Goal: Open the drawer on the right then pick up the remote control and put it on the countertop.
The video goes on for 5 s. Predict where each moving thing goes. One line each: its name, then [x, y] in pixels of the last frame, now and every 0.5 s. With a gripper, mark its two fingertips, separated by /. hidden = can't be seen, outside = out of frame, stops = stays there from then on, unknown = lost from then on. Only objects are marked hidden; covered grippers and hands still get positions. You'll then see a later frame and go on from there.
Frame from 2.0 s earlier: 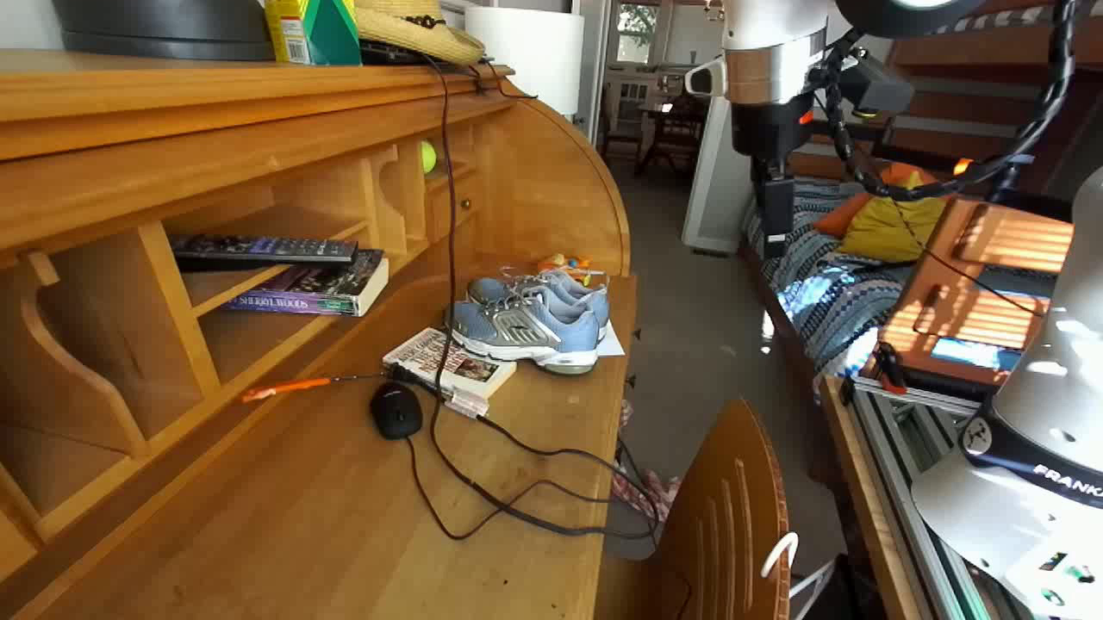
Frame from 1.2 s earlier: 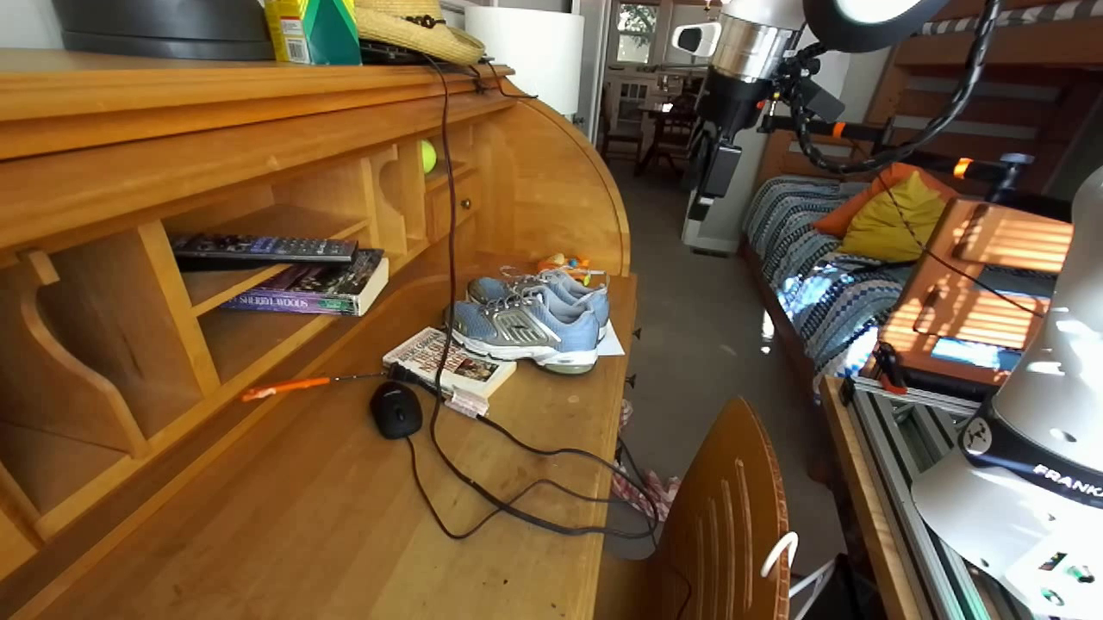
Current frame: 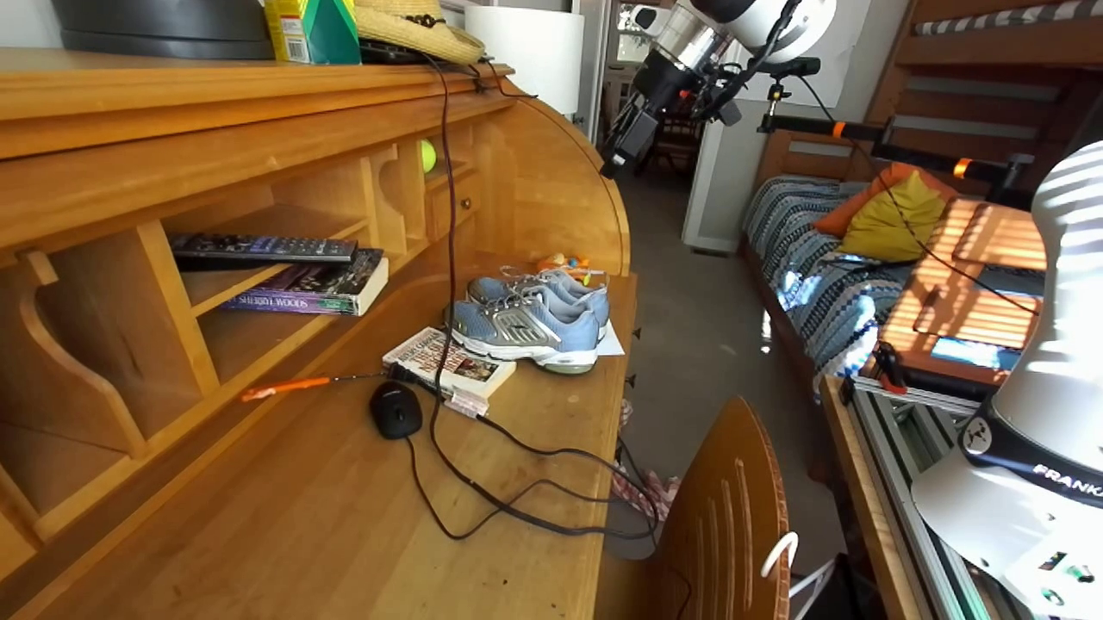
gripper: [604, 158]/[606, 177] [576, 147]/[567, 164] [537, 171]/[531, 185] [543, 199]/[533, 216] [548, 197]/[536, 216] [527, 193]/[515, 213] [517, 204]/[504, 226] [498, 204]/[482, 231] [494, 209]/[478, 238] [498, 206]/[484, 235] [480, 202]/[468, 226]

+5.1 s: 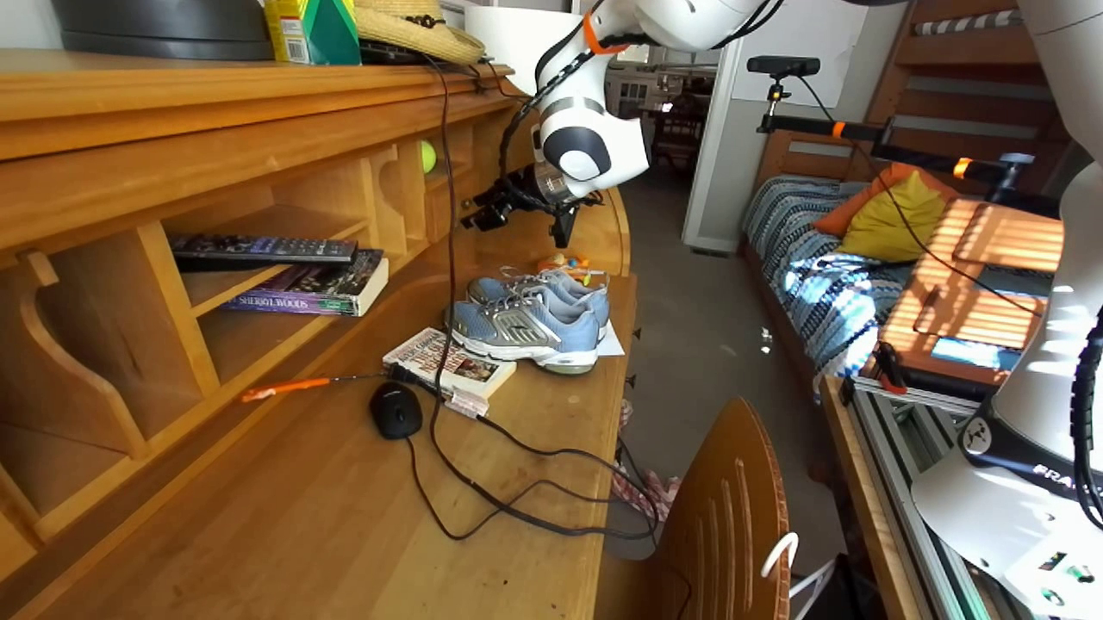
small wooden drawer: [450, 205] [450, 205] [450, 205] [453, 206] [458, 208] [465, 209] [471, 211] stops
gripper: [475, 203]/[464, 224] [466, 205]/[462, 212] [467, 206]/[463, 213] [472, 207]/[467, 214] [493, 212]/[488, 218] [503, 214]/[499, 221] [513, 217]/[509, 224] [538, 215]/[526, 231] [560, 220]/[548, 246] [563, 208]/[566, 244] [559, 208]/[579, 252]

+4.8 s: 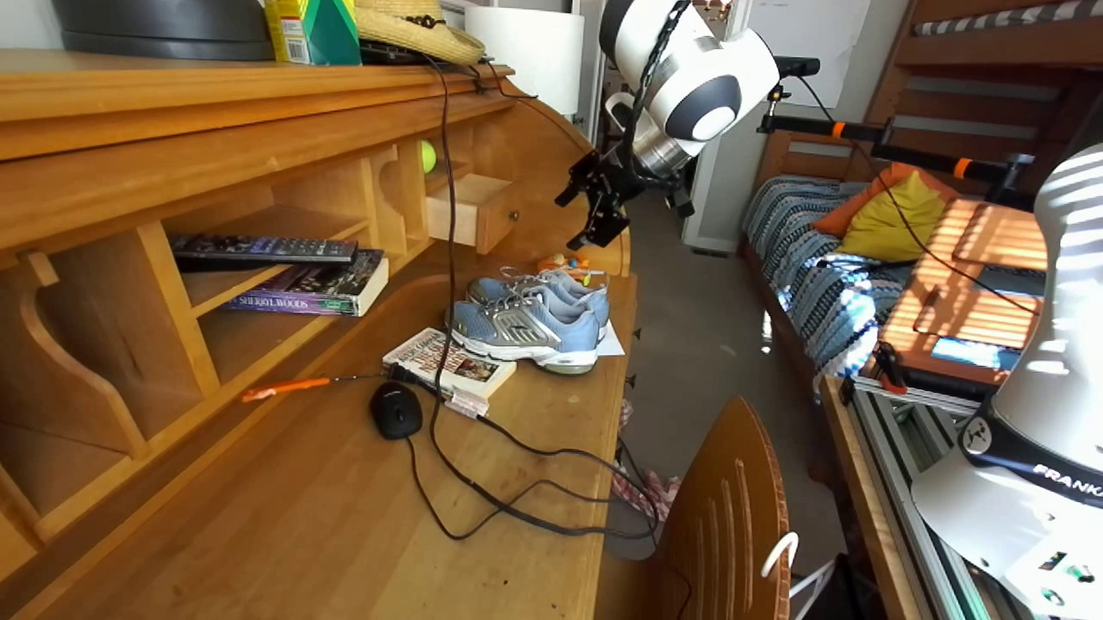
gripper: [558, 206]/[571, 247] [558, 192]/[583, 238] [541, 162]/[567, 211] [490, 91]/[527, 156] [468, 91]/[524, 164] [496, 143]/[552, 207] [493, 144]/[548, 209] [478, 150]/[530, 220] [447, 165]/[501, 241] [452, 217]/[500, 285] [414, 274]/[464, 328]

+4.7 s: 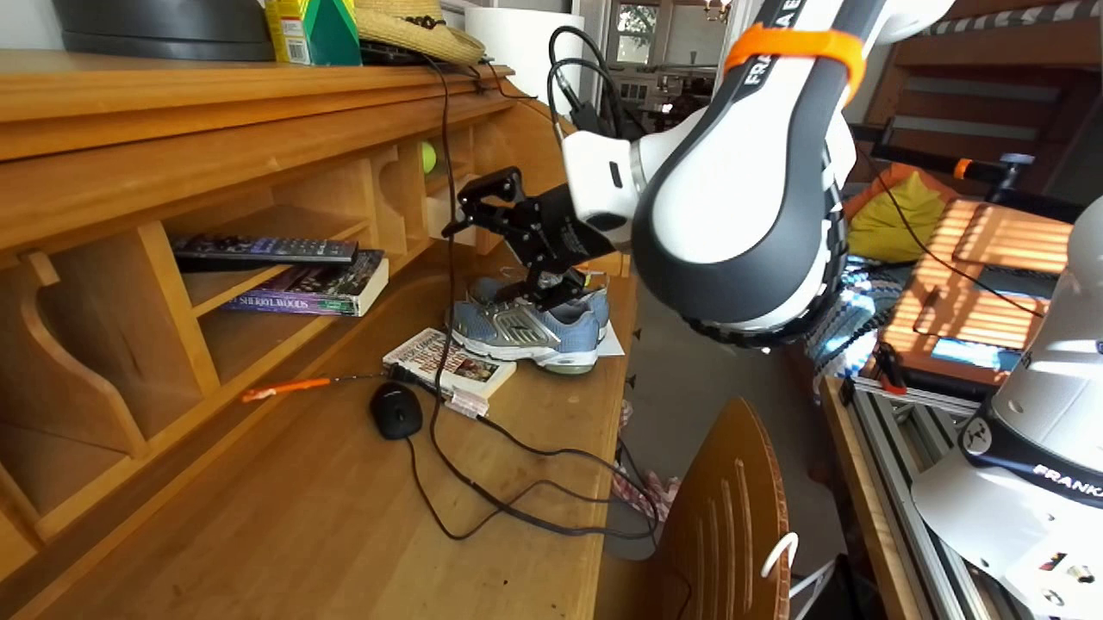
gripper: [446, 239]/[494, 299] [408, 277]/[458, 329] [398, 252]/[446, 310] [378, 221]/[427, 283] [363, 204]/[411, 267] [350, 210]/[399, 271] [338, 216]/[389, 274] [314, 212]/[369, 270] [305, 229]/[346, 269] [311, 242]/[328, 259] [323, 262]/[341, 280]

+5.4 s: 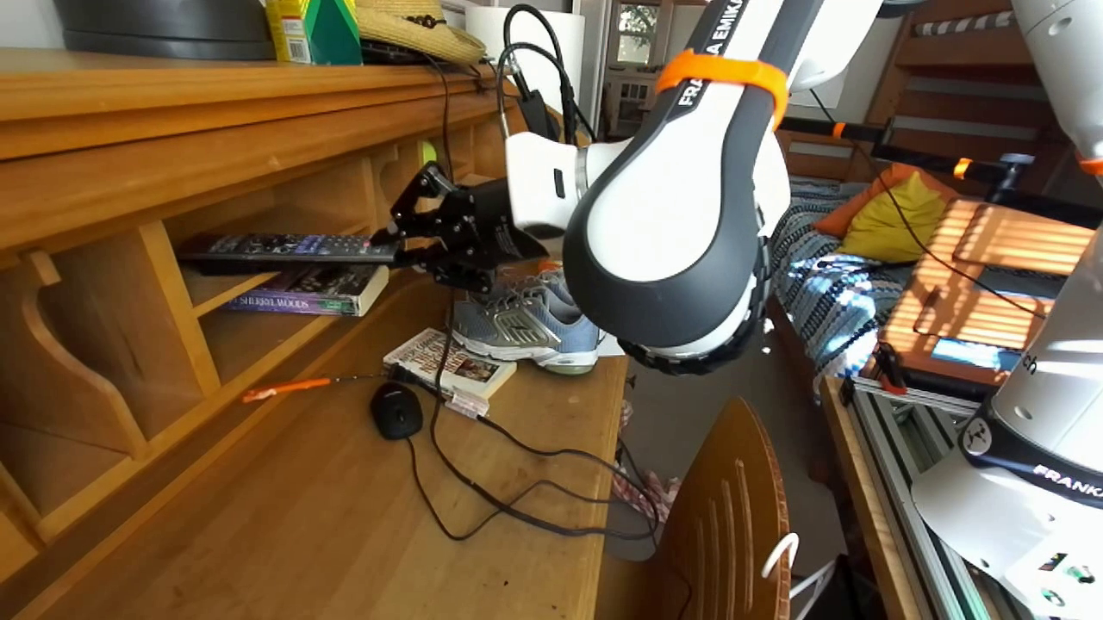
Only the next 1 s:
remote control: [288, 251] [324, 294] [422, 437]
gripper: [374, 249]/[389, 269] [420, 173]/[431, 195] [476, 173]/[486, 196]

